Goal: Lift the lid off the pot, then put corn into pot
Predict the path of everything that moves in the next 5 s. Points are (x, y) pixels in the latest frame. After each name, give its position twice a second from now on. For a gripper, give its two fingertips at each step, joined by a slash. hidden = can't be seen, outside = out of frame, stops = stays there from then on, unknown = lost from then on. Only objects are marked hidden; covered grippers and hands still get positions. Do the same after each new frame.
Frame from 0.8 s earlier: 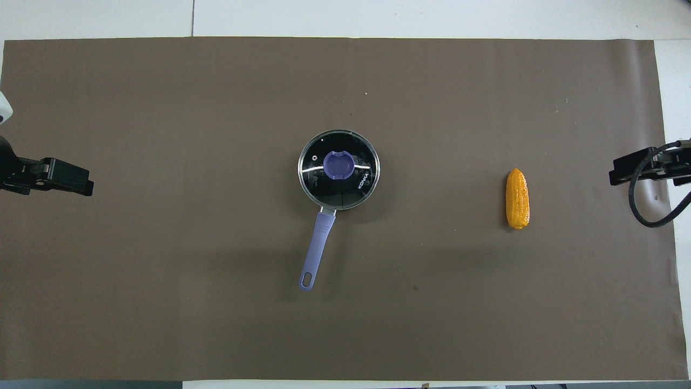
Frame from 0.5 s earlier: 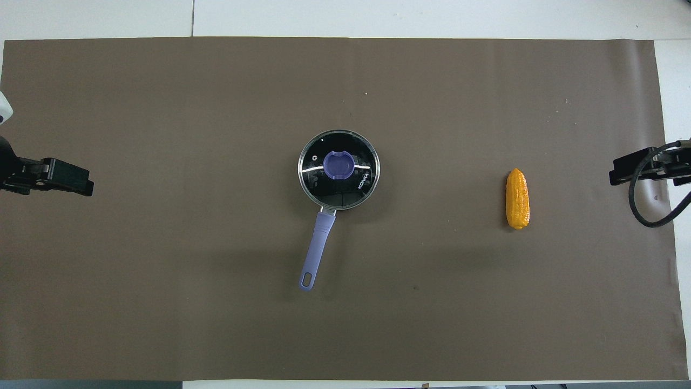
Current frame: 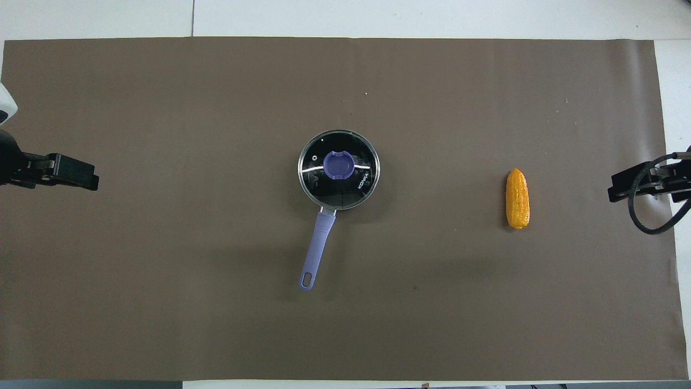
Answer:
glass lid with purple knob: (339, 170) (339, 170) (339, 170) (339, 170) (339, 170) (339, 170) (340, 170) (339, 170) (274, 151) (189, 136) (135, 157)
yellow corn cob: (517, 199) (517, 199) (517, 199) (517, 199) (515, 199) (521, 184) (514, 170) (492, 155) (442, 149) (387, 153) (355, 162)
robot's left gripper: (93, 182)/(34, 181) (248, 164)/(195, 164) (341, 155)/(294, 154) (354, 164)/(310, 160) (363, 169)/(321, 164) (361, 169)/(320, 164) (354, 167)/(325, 164) (353, 168)/(324, 165) (311, 153)/(278, 152) (152, 125)/(116, 126) (94, 158)/(65, 158)
robot's right gripper: (673, 195)/(613, 195) (593, 178)/(544, 182) (543, 195)/(504, 198) (544, 205)/(507, 206) (519, 205)/(501, 206) (525, 201)/(509, 202) (519, 173)/(500, 174) (494, 159)/(475, 158) (464, 155)/(445, 153) (371, 164)/(353, 161) (350, 160)/(333, 157)

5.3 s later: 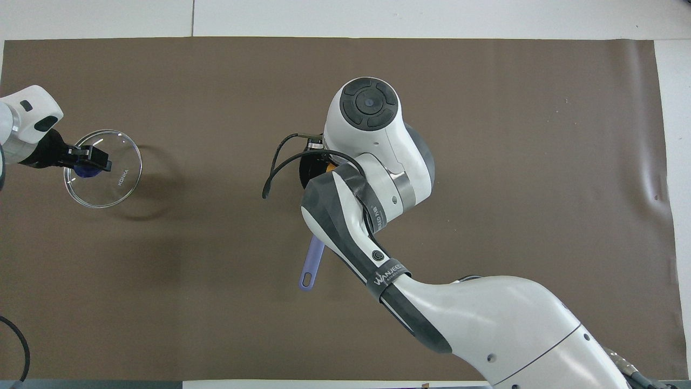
glass lid with purple knob: (103, 169) (117, 179) (122, 182) stops
robot's left gripper: (108, 166)/(81, 166) (120, 175)/(94, 175) (126, 179)/(100, 179) (126, 179)/(100, 178) (130, 163)/(91, 161) (109, 139)/(61, 139) (95, 167)/(36, 168) (100, 191)/(41, 192) (90, 182)/(31, 184) stops
robot's right gripper: (347, 166)/(331, 163) (346, 182)/(329, 178) (387, 161)/(346, 153) (557, 123)/(502, 122) (659, 154)/(596, 157) (687, 176)/(626, 179) (686, 178)/(626, 181) stops

